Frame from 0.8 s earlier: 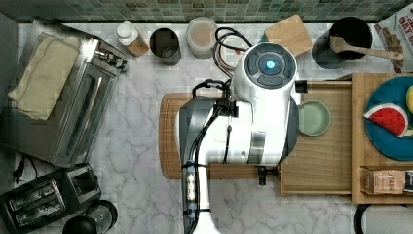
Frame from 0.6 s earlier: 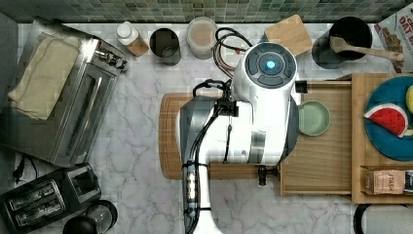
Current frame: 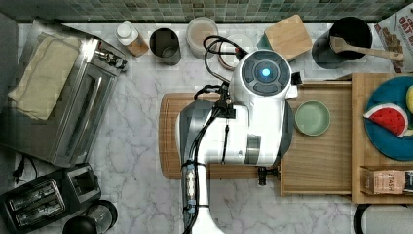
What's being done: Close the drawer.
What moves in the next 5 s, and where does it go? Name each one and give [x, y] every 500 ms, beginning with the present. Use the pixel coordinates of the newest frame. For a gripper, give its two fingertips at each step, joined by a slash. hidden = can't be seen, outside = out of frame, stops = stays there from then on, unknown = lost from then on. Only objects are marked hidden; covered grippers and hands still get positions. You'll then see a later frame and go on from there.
wooden drawer with black handle: [316, 137] [316, 137] [316, 137] [316, 137] [316, 137] [316, 137] [316, 137] [333, 137] [353, 137] [376, 137] [386, 137]
small green bowl: [312, 118] [312, 118] [312, 118] [312, 118] [312, 118] [312, 118] [312, 118] [326, 118] [345, 118] hidden hidden
gripper: [243, 104]/[238, 101] [233, 107]/[227, 105] [214, 98]/[208, 97] [204, 103]/[198, 103] [218, 118]/[213, 117] [224, 126]/[219, 126] [244, 126]/[238, 126] [272, 131]/[266, 131] [288, 129]/[283, 129] [315, 129]/[310, 129] [324, 128]/[319, 128]

